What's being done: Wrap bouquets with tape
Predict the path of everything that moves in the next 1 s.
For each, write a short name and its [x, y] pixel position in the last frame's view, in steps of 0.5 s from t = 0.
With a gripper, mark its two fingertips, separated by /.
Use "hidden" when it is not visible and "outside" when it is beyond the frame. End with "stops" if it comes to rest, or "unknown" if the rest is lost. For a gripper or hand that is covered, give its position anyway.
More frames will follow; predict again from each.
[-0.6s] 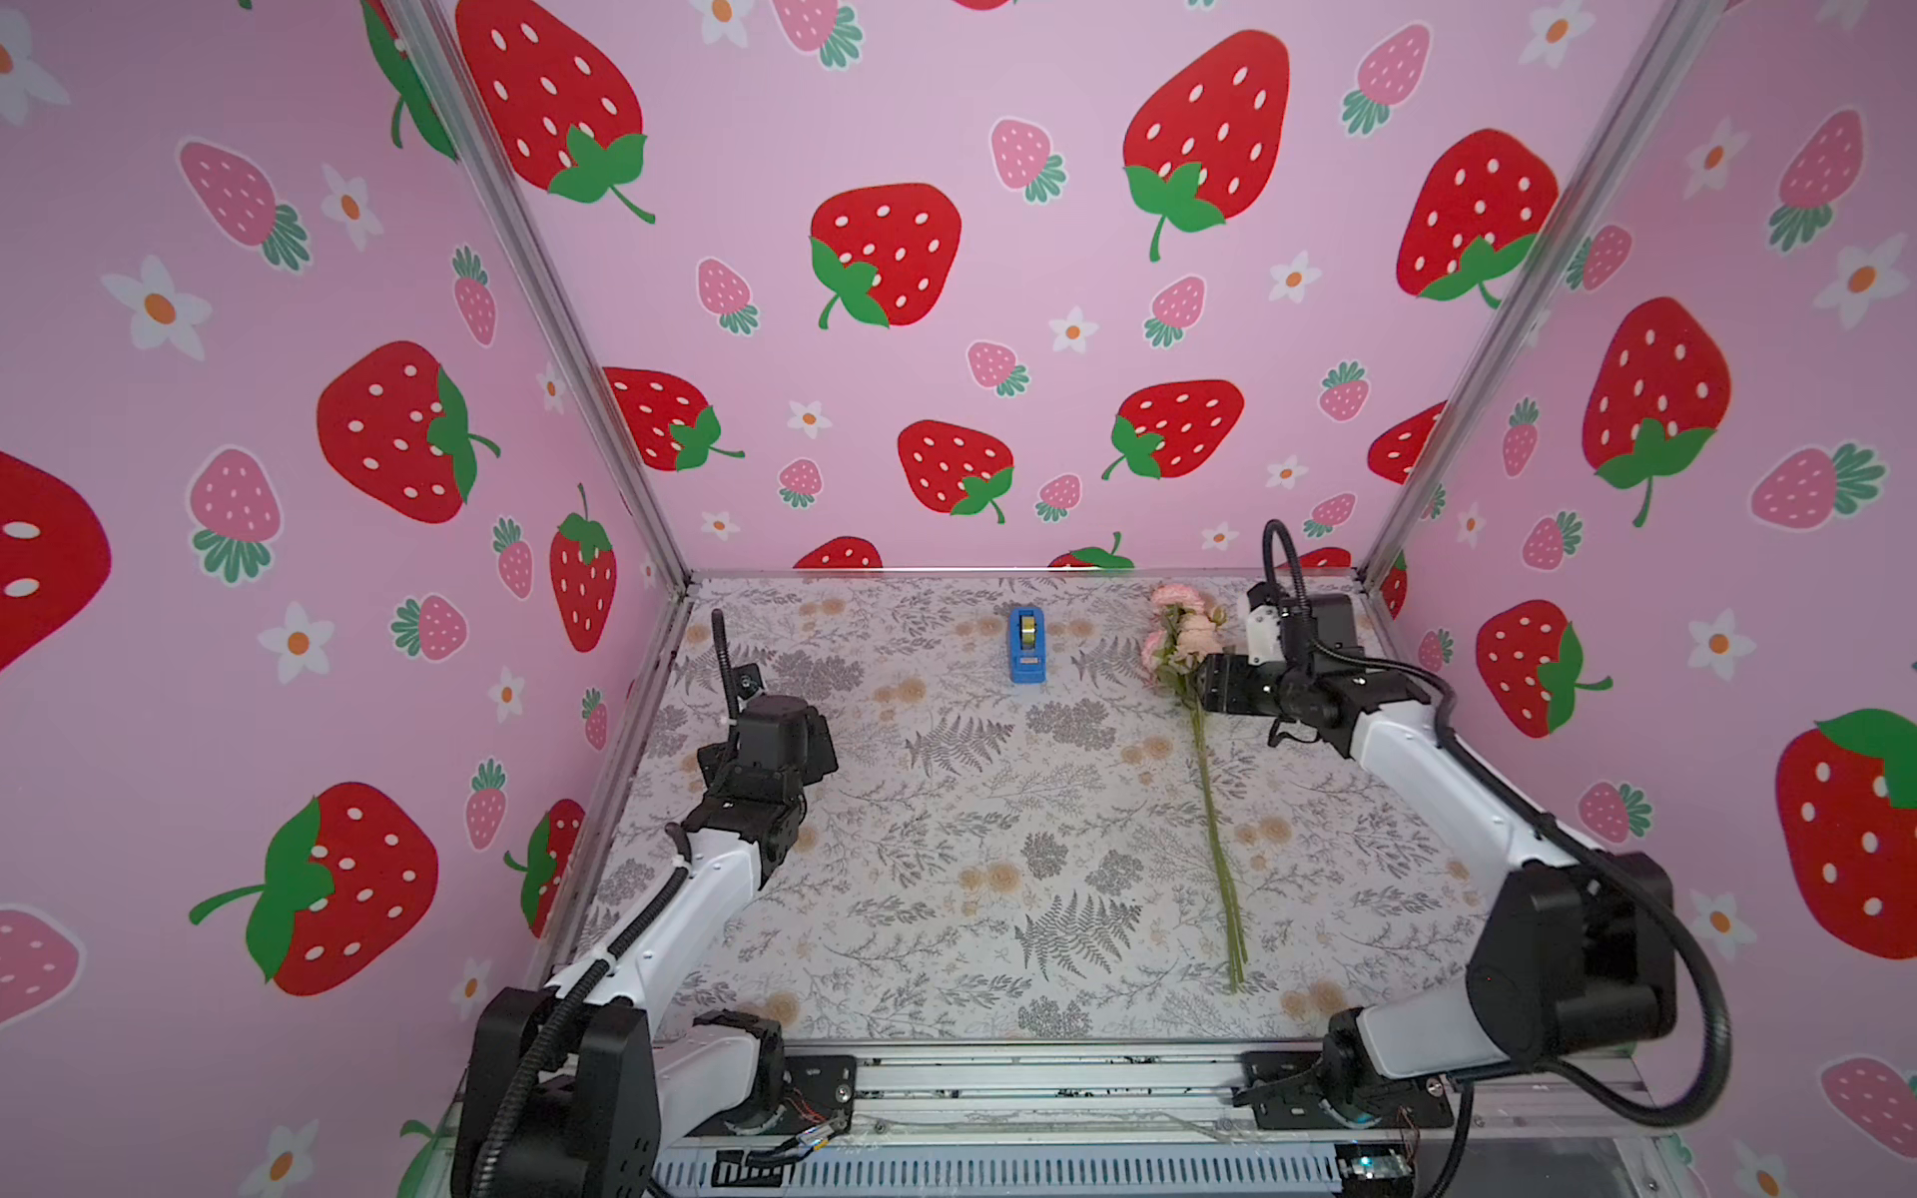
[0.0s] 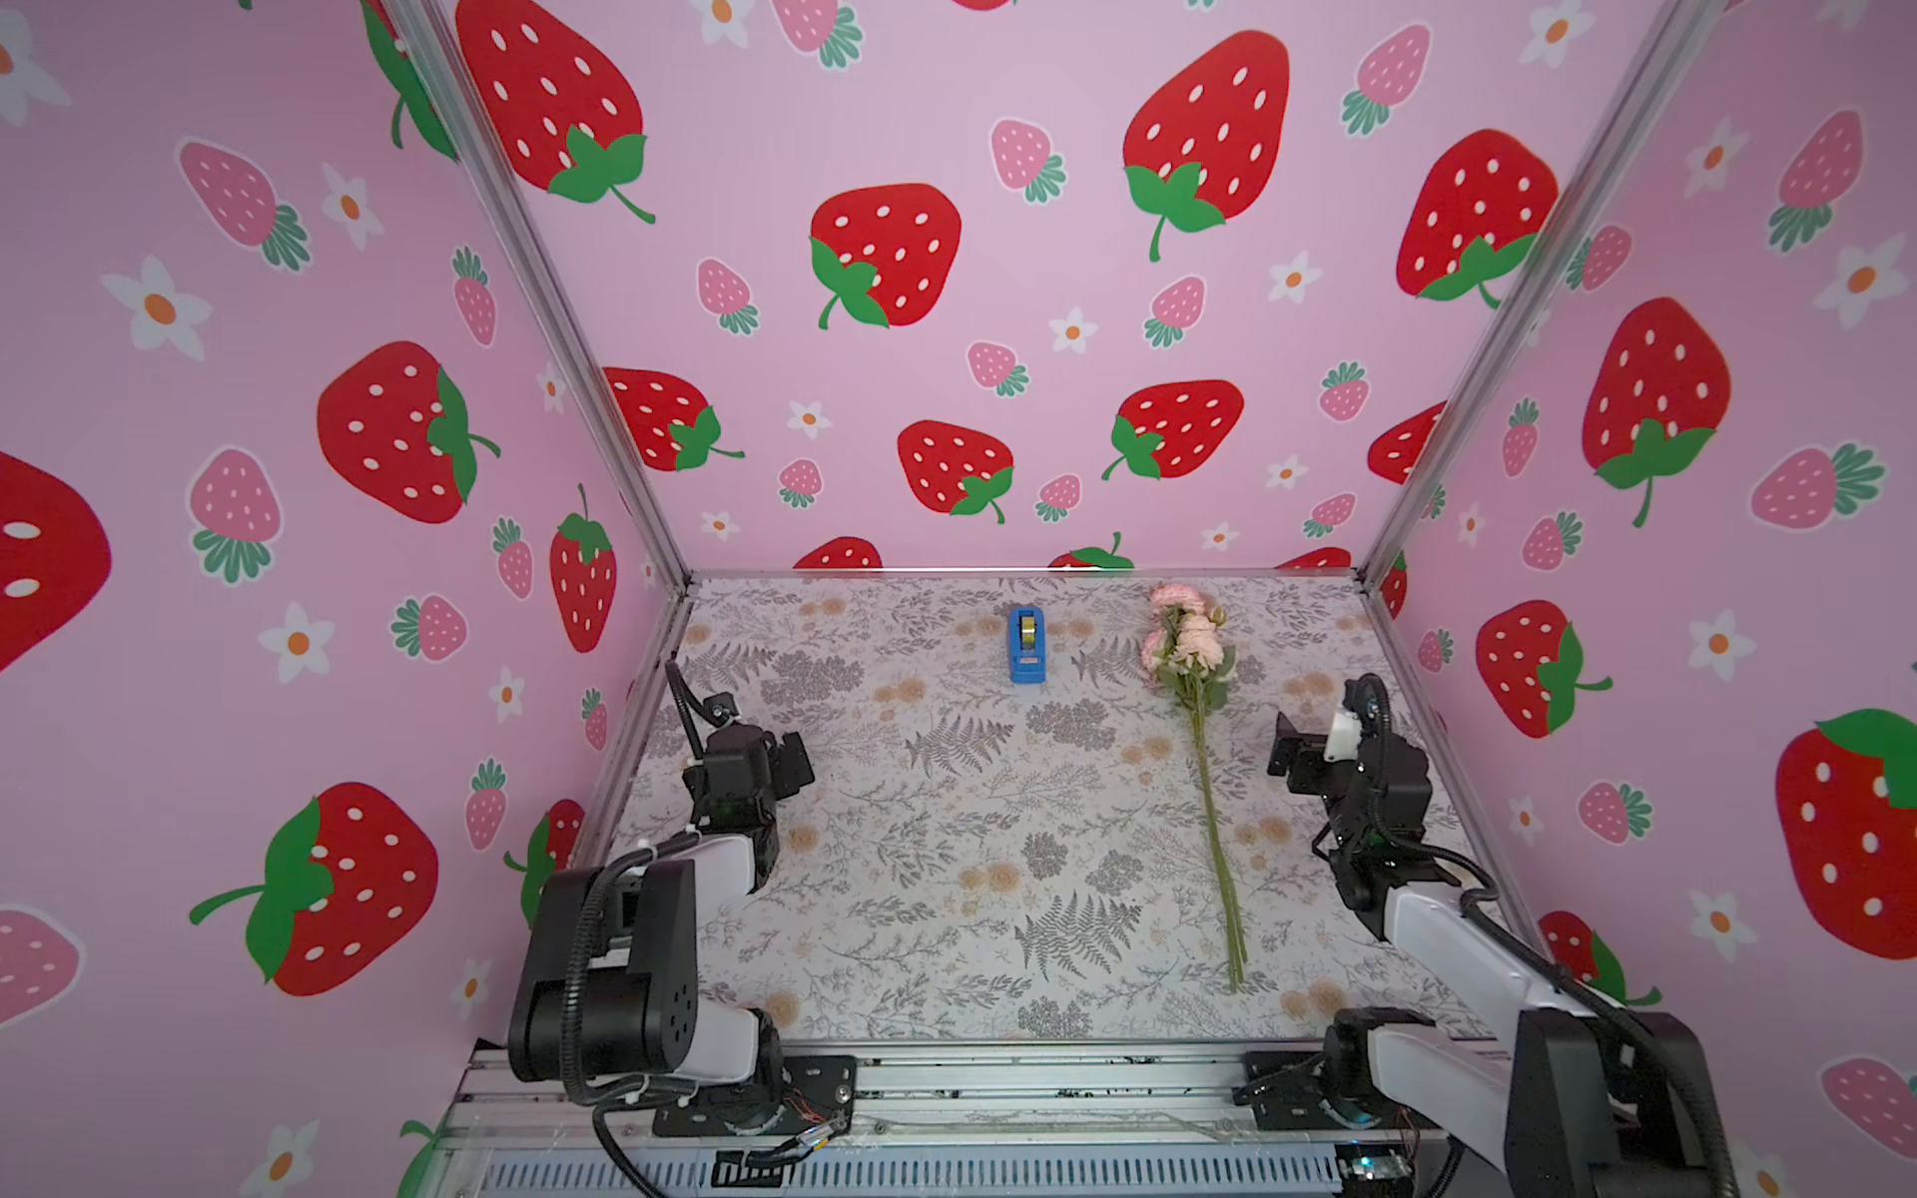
robot's left gripper: [715, 763]/[785, 740] [768, 744]/[837, 738] [768, 743]/[837, 738]

